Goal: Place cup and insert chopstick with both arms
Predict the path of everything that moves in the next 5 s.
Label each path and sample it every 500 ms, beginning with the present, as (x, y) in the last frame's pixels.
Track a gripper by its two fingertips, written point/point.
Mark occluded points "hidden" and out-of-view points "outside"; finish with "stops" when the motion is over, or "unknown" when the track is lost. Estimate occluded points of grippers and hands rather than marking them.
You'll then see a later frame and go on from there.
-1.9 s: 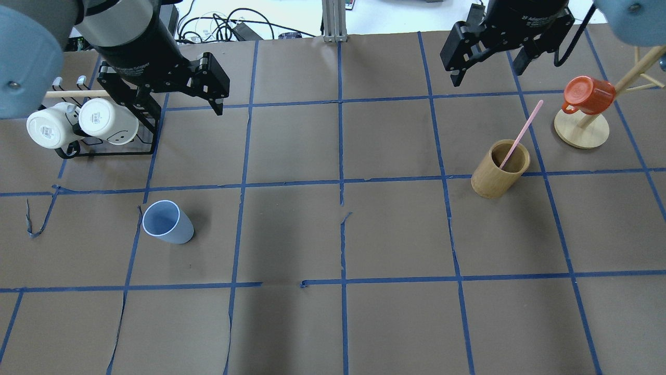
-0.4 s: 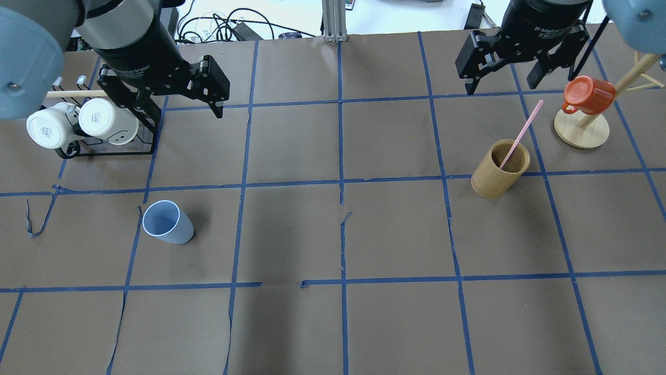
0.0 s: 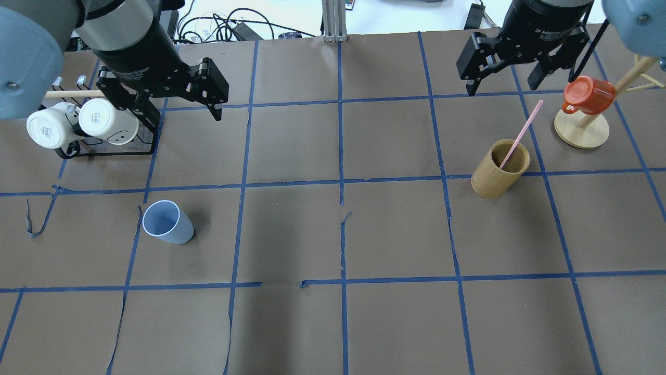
light blue cup: (169, 222) (169, 222) (169, 222) (169, 222) (169, 222) (172, 204) (206, 176) (267, 140) (313, 115) (332, 114) (343, 116)
pink chopstick: (516, 144) (516, 144) (516, 144) (516, 144) (516, 144) (516, 144) (518, 142) (521, 138) (527, 125) (540, 95) (532, 77)
robot's left gripper: (161, 121)/(217, 116) (159, 132)/(214, 127) (148, 187)/(194, 183) (164, 223)/(201, 223) (175, 229)/(198, 228) (184, 207)/(186, 206) (214, 165)/(216, 165) (280, 128)/(281, 127) (327, 103)/(329, 103) (345, 106)/(347, 105) (330, 101)/(353, 91)
robot's right gripper: (472, 90)/(528, 86) (497, 72)/(552, 73) (522, 75)/(571, 87) (512, 91)/(556, 106) (513, 97)/(553, 110) (522, 113)/(541, 119) (531, 115)/(538, 117) (535, 112)/(539, 113) (549, 81)/(553, 83) (565, 42)/(570, 43) (557, 24)/(562, 25)

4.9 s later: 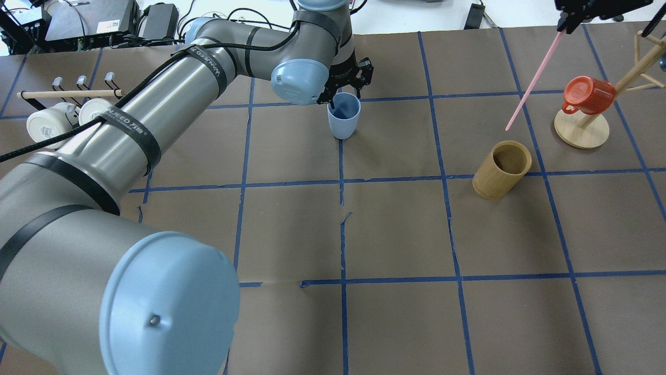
pink chopstick: (535, 79) (519, 64) (473, 64) (424, 66) (375, 69) (353, 73) (346, 87) (345, 96) (348, 98) (354, 96) (356, 96)
robot's left gripper: (335, 103)/(352, 96) (298, 94)/(339, 81) (262, 128)/(313, 121) (214, 153)/(267, 148) (180, 134)/(235, 130) (175, 131)/(230, 127) stops
robot's right gripper: (559, 27)/(564, 28) (531, 7)/(536, 8) (471, 12)/(475, 12) (425, 24)/(429, 25) (381, 30)/(385, 30) (360, 38)/(364, 38) (353, 52)/(357, 52) (351, 67)/(355, 68) (343, 50)/(364, 51) (391, 30)/(440, 32) (458, 71)/(513, 67)

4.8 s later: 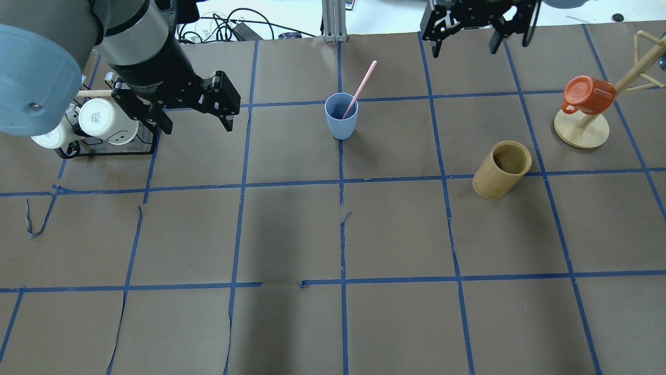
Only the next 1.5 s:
robot's right gripper: (437, 53)/(488, 50) (472, 88)/(530, 79) (469, 89)/(527, 81) (465, 86)/(522, 79)

